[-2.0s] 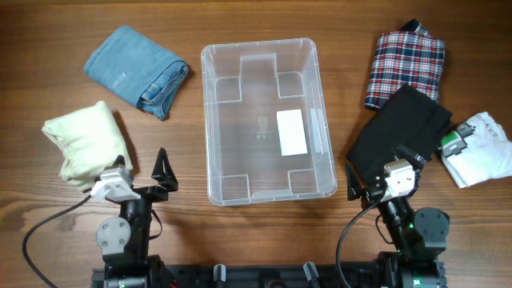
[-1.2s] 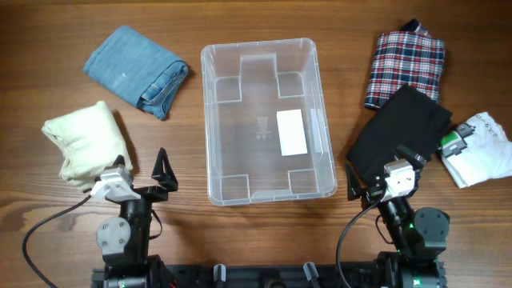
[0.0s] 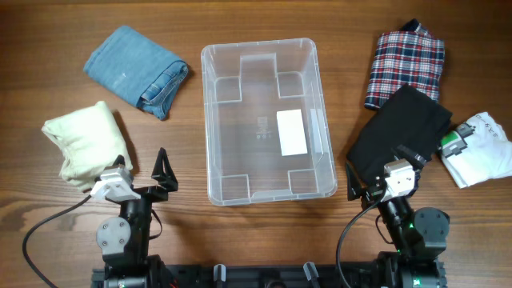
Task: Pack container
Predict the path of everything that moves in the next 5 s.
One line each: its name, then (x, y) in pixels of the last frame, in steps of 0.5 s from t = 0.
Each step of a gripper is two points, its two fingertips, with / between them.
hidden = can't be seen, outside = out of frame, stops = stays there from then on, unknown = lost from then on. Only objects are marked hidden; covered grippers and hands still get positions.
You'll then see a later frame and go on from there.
robot's left gripper: (122, 156)/(163, 149) (122, 156)/(163, 149) (122, 156)/(163, 149) (122, 156)/(163, 149) (122, 156)/(163, 149) (122, 156)/(163, 149) (122, 156)/(163, 149) (121, 156)/(162, 149) (120, 143)/(162, 136) (114, 131)/(157, 117) (116, 133)/(158, 119)
robot's right gripper: (344, 164)/(386, 151) (344, 164)/(386, 151) (344, 164)/(386, 151) (344, 164)/(386, 151) (344, 164)/(386, 151) (344, 164)/(386, 151) (344, 164)/(386, 151) (344, 164)/(386, 152) (352, 149)/(393, 143) (375, 128)/(417, 143) (407, 154)/(437, 181)

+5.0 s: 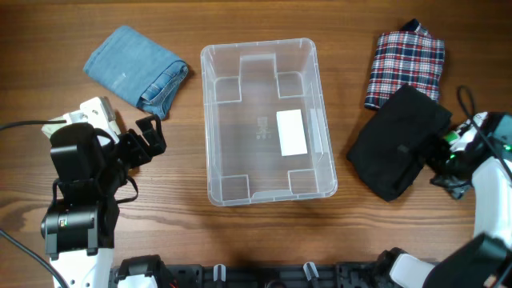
folded black garment: (399, 142) (396, 143) (322, 74) (275, 99) (260, 101) stops
folded plaid shirt: (406, 71) (406, 71) (406, 71) (406, 71) (406, 71) (406, 71) (404, 71) (398, 64) (372, 62) (258, 152) (263, 152)
robot's right gripper: (407, 154)/(437, 181) (398, 156)/(399, 157) (332, 90)/(335, 89) (273, 102)/(274, 99) (281, 68)/(308, 35) (315, 66)/(362, 59) (432, 75)/(457, 94) (401, 83)/(402, 84) (380, 52)/(383, 50) (269, 150)/(269, 148) (279, 114)/(303, 78)

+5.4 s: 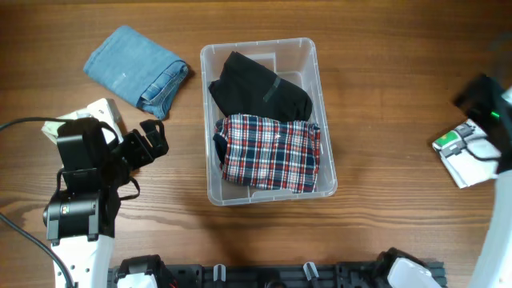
folded cream garment: (88, 145) (88, 145) (88, 145) (88, 145) (88, 145) (88, 145) (88, 145) (88, 145) (91, 144) (138, 127) (186, 110)
white printed T-shirt: (478, 150) (433, 130) (365, 100) (300, 77) (261, 155) stops
robot's left gripper: (121, 139)/(162, 125) (121, 140)/(162, 125) (121, 140)/(162, 126) (122, 142)/(163, 128) (122, 142)/(163, 128) (122, 142)/(163, 128) (122, 142)/(163, 128) (30, 155)/(54, 117) (57, 159)/(71, 131) (98, 142)/(100, 139) (122, 95)/(125, 95)
robot's right gripper: (475, 92)/outside (474, 150)/(489, 186) (466, 142)/(466, 144) (308, 103)/(309, 101) (279, 159)/(281, 136) (268, 128)/(268, 128) (256, 160)/(263, 151) (269, 138)/(299, 103) (269, 141)/(300, 110) (266, 139)/(298, 110) (329, 90)/(380, 83)

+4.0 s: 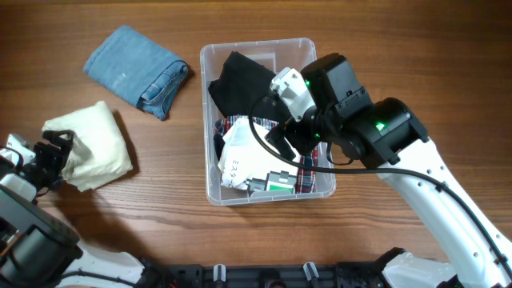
folded blue jeans: (137, 71) (137, 71) (137, 71) (137, 71) (137, 71) (137, 71) (137, 71) (138, 70) (139, 67) (160, 64) (254, 56)
folded cream garment: (88, 145) (135, 128) (183, 111) (263, 138) (278, 148) stops
robot's left gripper: (56, 161)/(70, 132) (97, 143)/(100, 139) (110, 96)/(112, 96) (257, 133)/(260, 133) (239, 139)/(274, 130) (277, 129)/(277, 129) (234, 120)/(271, 123) (108, 101)/(130, 75) (137, 75)/(143, 64) (116, 30)/(116, 30) (258, 53)/(259, 53)
robot's right gripper: (269, 141)/(300, 110) (266, 139)/(298, 110) (320, 92)/(370, 84) (361, 96)/(412, 103) (360, 100)/(412, 106) (360, 101)/(412, 106) (360, 101)/(412, 107) (360, 103)/(412, 109) (360, 105)/(411, 111) (360, 105)/(413, 107) (362, 109)/(415, 110)

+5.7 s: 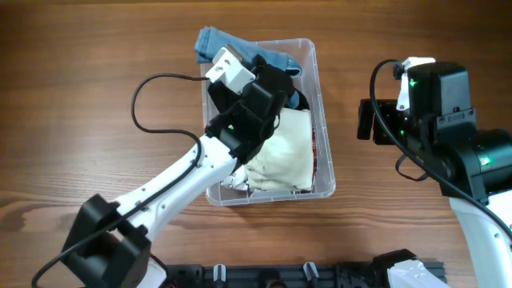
folded blue jeans: (250, 64) (262, 80) (267, 88) stops
robot's left gripper: (260, 57)/(260, 57) (267, 73)/(301, 50) (224, 33)/(265, 32) (242, 93)/(277, 90) (153, 69)/(194, 55) (106, 134)/(149, 115) (116, 174)/(155, 154) (116, 174)/(155, 154) (117, 174)/(156, 154) (117, 174)/(156, 154) (123, 176)/(164, 165)
robot's right gripper: (361, 115)/(414, 114) (361, 115)/(414, 114) (390, 99)/(442, 110) (383, 102)/(434, 112) (348, 79)/(392, 76) (363, 107)/(413, 102) (349, 183)/(391, 180) (363, 182)/(411, 174) (347, 155)/(392, 144) stops

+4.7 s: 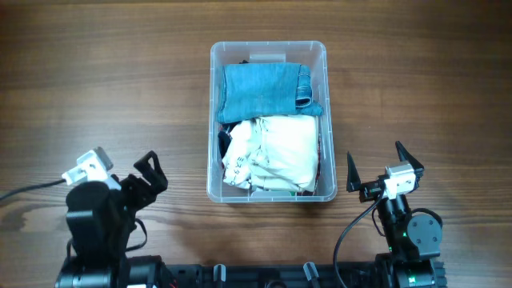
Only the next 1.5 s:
robot's left gripper: (116, 175)/(155, 155) (132, 148)/(177, 150) (139, 150)/(183, 154) (139, 150)/(183, 154)

